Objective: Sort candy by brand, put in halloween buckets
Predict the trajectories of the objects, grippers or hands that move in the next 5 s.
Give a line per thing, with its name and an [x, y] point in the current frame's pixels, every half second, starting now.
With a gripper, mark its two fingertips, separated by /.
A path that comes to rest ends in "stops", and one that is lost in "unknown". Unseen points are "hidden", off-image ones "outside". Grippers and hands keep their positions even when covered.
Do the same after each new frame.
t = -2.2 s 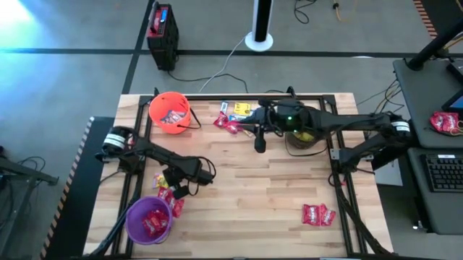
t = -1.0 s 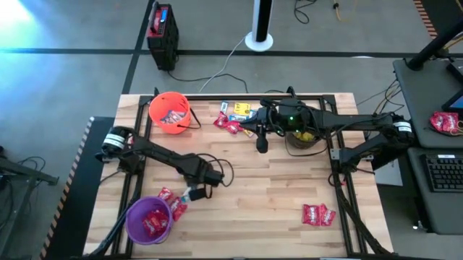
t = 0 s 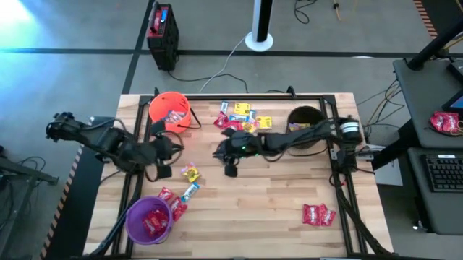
yellow candy packet: [190, 172] [190, 172] [190, 172] [189, 172] [203, 162] [250, 118] hidden hidden hidden hidden hidden
robot's left gripper: [184, 148]/[184, 148] [177, 146]/[177, 146] [174, 144]/[174, 144] [175, 145]/[175, 145] [176, 145]/[176, 145] [179, 146]/[179, 146] [183, 148]/[183, 148] [188, 149]/[188, 149] [192, 169]/[192, 169] [192, 187]/[192, 187] [188, 200]/[188, 200]
robot's right gripper: [213, 157]/[213, 156] [195, 174]/[194, 165] [194, 180]/[192, 169] [195, 176]/[194, 173] [203, 168]/[203, 167] [256, 127]/[257, 126] [300, 120]/[301, 120] [302, 123]/[309, 120] [275, 126]/[282, 121] [271, 129]/[277, 123] [271, 130]/[277, 123]

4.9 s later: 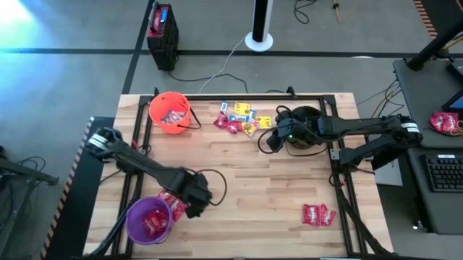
blue and white candy bar: hidden hidden [190, 192] [190, 192] [190, 192] [191, 190] [196, 183] stops
red Skittles packet: [177, 208] [177, 208] [175, 209] [174, 209] [173, 209] [173, 209] hidden [191, 199] [162, 217] [152, 224] [156, 222]
robot's left gripper: [190, 195]/[190, 195] [187, 204]/[188, 205] [181, 205]/[185, 212] [182, 205]/[185, 211] [180, 206]/[183, 211] [185, 206]/[185, 206] [201, 199]/[201, 199] [210, 194]/[210, 194] [167, 222]/[167, 222] [149, 222]/[149, 222] [145, 216]/[146, 220]
robot's right gripper: [271, 130]/[277, 123] [270, 132]/[276, 126] [270, 133]/[276, 126] [270, 133]/[276, 126] [270, 132]/[276, 126] [270, 132]/[276, 126] [270, 132]/[276, 126] [269, 136]/[275, 129] [269, 138]/[274, 131] [263, 135]/[268, 128] [263, 136]/[268, 129]

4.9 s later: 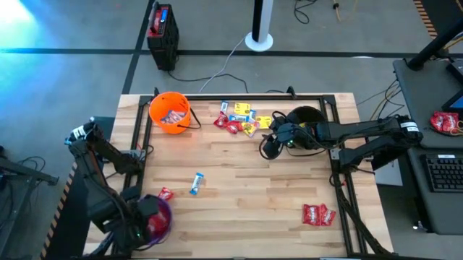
red Skittles packet: [311, 214] [311, 214] [311, 214] [311, 214] [311, 214] [304, 213] [269, 203] [246, 199] [241, 201] [237, 204] [185, 216]
robot's left gripper: [145, 218]/[146, 220] [160, 209]/[160, 215] [171, 195]/[170, 200] [184, 188]/[183, 193] [190, 179]/[189, 184] [196, 185]/[193, 190] [209, 193]/[207, 197] [226, 198]/[224, 206] [234, 198]/[232, 210] [233, 202]/[233, 203] [184, 213]/[184, 213]
robot's right gripper: [263, 135]/[268, 128] [262, 163]/[265, 156] [298, 200]/[305, 196] [307, 211]/[314, 208] [303, 214]/[309, 210] [298, 209]/[298, 209] [265, 194]/[265, 194] [240, 205]/[240, 205] [236, 205]/[236, 205] [234, 202]/[233, 200] [240, 189]/[239, 179]

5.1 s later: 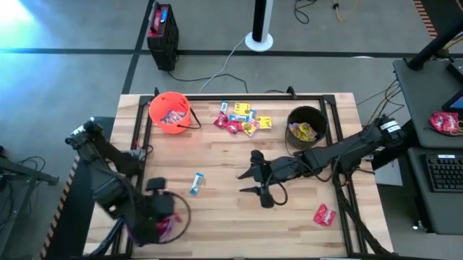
red Skittles packet: [174, 218] [156, 222] [155, 220] [152, 218] stops
robot's left gripper: [171, 213]/[171, 213] [146, 223]/[146, 224] [143, 218]/[144, 227] [177, 194]/[180, 202] [188, 180]/[193, 187] [182, 187]/[186, 194] [173, 189]/[177, 195] [170, 193]/[174, 198] [170, 195]/[172, 199] [176, 192]/[176, 192] [197, 182]/[197, 182]
robot's right gripper: [240, 189]/[238, 179] [235, 185]/[234, 175] [235, 185]/[234, 175] [243, 185]/[242, 176] [254, 181]/[252, 171] stops

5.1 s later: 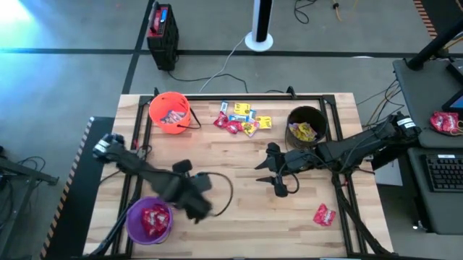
red Skittles packet: [233, 127] [233, 127] [233, 127] [233, 127] [233, 127] [233, 127] [233, 127] [232, 127] [231, 126] [229, 128] [223, 133]
robot's left gripper: [196, 186]/[196, 186] [157, 227]/[157, 227] [143, 222]/[144, 224] [177, 203]/[178, 210] [193, 188]/[193, 190] [196, 176]/[196, 176] [175, 128]/[175, 128] stops
robot's right gripper: [256, 179]/[255, 169] [256, 179]/[255, 170] [255, 179]/[255, 169] [258, 182]/[259, 174] [278, 185]/[281, 179] [259, 145]/[262, 137] [249, 132]/[251, 125] [247, 132]/[249, 125] [246, 132]/[247, 129] [244, 130]/[245, 130] [242, 151]/[242, 151]

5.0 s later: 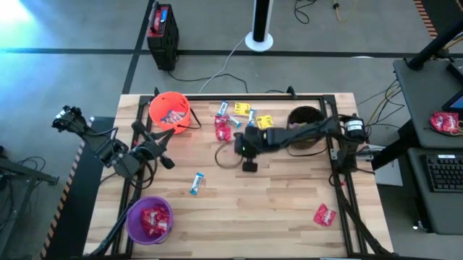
yellow candy packet: hidden hidden [238, 134] hidden hidden hidden [302, 132] stops
red Skittles packet: [223, 133] [223, 133] [223, 133] [223, 133] [223, 133] [223, 133] [223, 133] [223, 133] [222, 137] [217, 155] [212, 177]
robot's left gripper: [175, 129]/[175, 129] [175, 130]/[175, 130] [178, 133]/[178, 133] [178, 132]/[178, 132] [178, 132]/[178, 132] [178, 132]/[178, 132] [178, 132]/[178, 132] [179, 134]/[179, 134] [181, 135]/[181, 135] [193, 159]/[194, 163] [207, 173]/[207, 183]
robot's right gripper: [242, 151]/[242, 151] [232, 162]/[232, 162] [250, 126]/[251, 126] [300, 117]/[300, 117] [297, 118]/[302, 117] [228, 136]/[230, 129] [224, 131]/[226, 126] [222, 138]/[225, 133] [223, 139]/[223, 139] [219, 160]/[219, 160] [217, 179]/[217, 179]

